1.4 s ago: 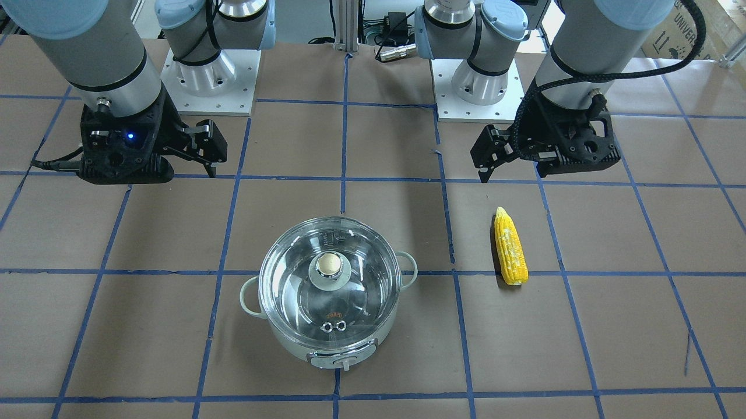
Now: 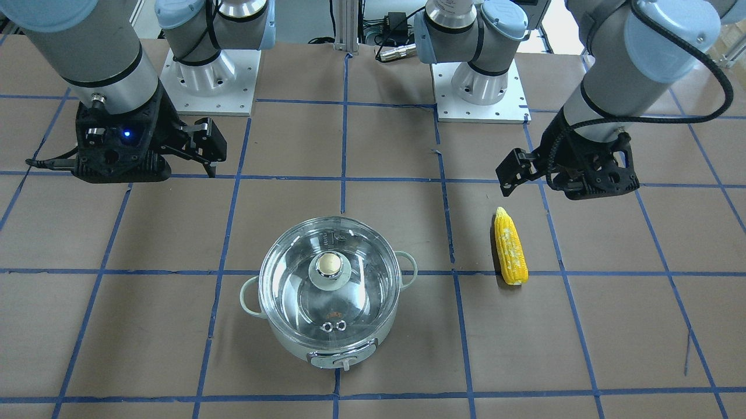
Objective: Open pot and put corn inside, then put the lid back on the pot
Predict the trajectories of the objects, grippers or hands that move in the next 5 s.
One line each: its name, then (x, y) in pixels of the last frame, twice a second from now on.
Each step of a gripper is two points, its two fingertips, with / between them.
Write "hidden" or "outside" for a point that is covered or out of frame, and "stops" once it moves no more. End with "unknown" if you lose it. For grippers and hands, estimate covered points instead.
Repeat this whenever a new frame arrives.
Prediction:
glass pot lid: (330, 279) (330, 279) (330, 279) (330, 279) (330, 279) (330, 279) (330, 279) (330, 279) (282, 285) (201, 294) (120, 302)
yellow corn cob: (509, 247) (509, 247) (509, 247) (509, 247) (509, 247) (509, 247) (513, 247) (519, 248) (520, 239) (515, 224) (511, 208)
robot's left gripper: (553, 188)/(504, 193) (557, 222)/(514, 228) (536, 238)/(495, 240) (529, 248)/(489, 244) (536, 249)/(497, 247) (534, 248)/(495, 247) (531, 249)/(493, 247) (524, 256)/(505, 255) (540, 247)/(529, 247) (552, 224)/(539, 225) (529, 212)/(515, 213)
robot's right gripper: (213, 174)/(150, 176) (216, 176)/(153, 178) (274, 218)/(214, 222) (341, 249)/(286, 250) (358, 257)/(310, 258) (352, 270)/(310, 270) (349, 269)/(312, 269) (345, 269)/(317, 269) (333, 264)/(302, 264) (221, 281)/(188, 280) (122, 294)/(90, 296)

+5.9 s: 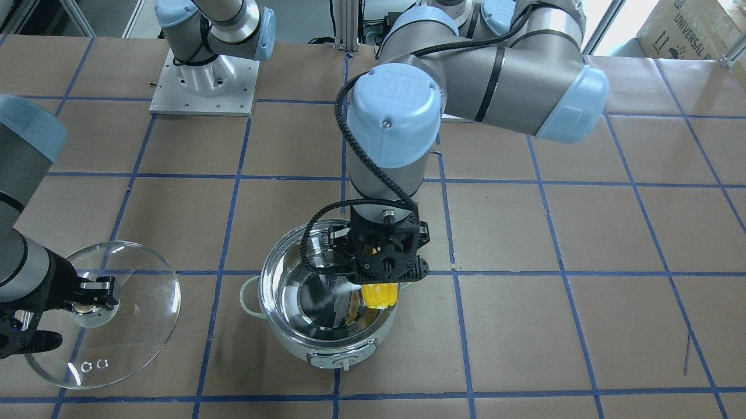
glass pot lid: (103, 314) (103, 314) (103, 314) (101, 312) (98, 307) (130, 295) (232, 267) (272, 269) (309, 271) (328, 273) (328, 276)
yellow corn cob: (372, 263) (335, 283) (333, 288) (335, 291) stops
robot's left gripper: (387, 263)/(372, 264) (343, 285)/(329, 286) (342, 287)/(328, 288) (358, 289)/(324, 291) (373, 286)/(319, 289) (448, 266)/(392, 265) (524, 211)/(470, 212) (540, 191)/(488, 192) (542, 187)/(490, 188) (544, 186)/(492, 187) (541, 173)/(489, 174)
robot's right gripper: (113, 304)/(81, 306) (114, 305)/(82, 307) (113, 305)/(82, 307) (113, 305)/(82, 307) (108, 304)/(75, 306) (130, 280)/(95, 282) (247, 251)/(213, 251) (313, 255)/(281, 255) (340, 261)/(310, 261) stops

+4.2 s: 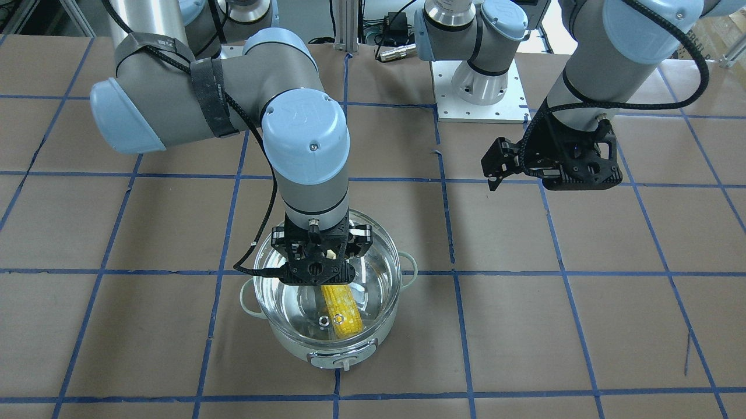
robot's left gripper: (544, 186)/(492, 187) (543, 181)/(491, 182) (534, 170)/(481, 171) (522, 170)/(470, 170) (522, 174)/(470, 175) (524, 176)/(472, 177) (538, 178)/(486, 181) (544, 179)/(492, 183) stops
robot's right gripper: (342, 261)/(313, 261) (343, 262)/(314, 263) (343, 264)/(315, 265) (343, 264)/(315, 265) (342, 266)/(314, 266) (343, 267)/(315, 267) (343, 268)/(315, 268) (346, 271)/(313, 271) (345, 271)/(294, 272) (258, 230)/(198, 236) (199, 152)/(139, 158)

